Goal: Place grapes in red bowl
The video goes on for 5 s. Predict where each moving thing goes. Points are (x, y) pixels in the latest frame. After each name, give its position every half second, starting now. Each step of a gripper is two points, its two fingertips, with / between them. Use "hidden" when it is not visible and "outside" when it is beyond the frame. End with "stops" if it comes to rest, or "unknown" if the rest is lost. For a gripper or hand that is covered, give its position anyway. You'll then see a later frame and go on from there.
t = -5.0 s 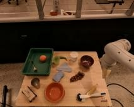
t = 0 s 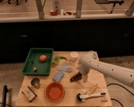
bunch of dark grapes: (77, 77) (77, 77) (77, 76) (77, 76) (77, 76) (77, 75) (77, 75) (77, 75) stops
robot's right gripper: (84, 82)/(78, 70) (84, 83)/(77, 71) (84, 83)/(78, 72) (84, 84)/(78, 72) (84, 84)/(79, 74) (83, 81)/(80, 77) (82, 79)/(82, 79) (83, 77)/(83, 76) (83, 75)/(83, 74) (82, 74)/(82, 73) (80, 73)/(80, 72)

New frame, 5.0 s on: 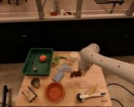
bunch of dark grapes: (77, 74) (75, 75) (72, 77) (70, 78) (68, 80) (65, 81) (63, 83) (61, 84) (59, 85) (56, 87) (54, 88)
robot's right gripper: (80, 73)/(80, 72) (78, 73)/(78, 72) (75, 74)/(74, 73) (70, 75)/(70, 74) (64, 78)/(63, 77) (60, 82)/(59, 81) (58, 84)/(57, 83) (58, 86)/(57, 85) (57, 86)/(56, 85) (58, 87)/(55, 85) (59, 88)/(54, 84)

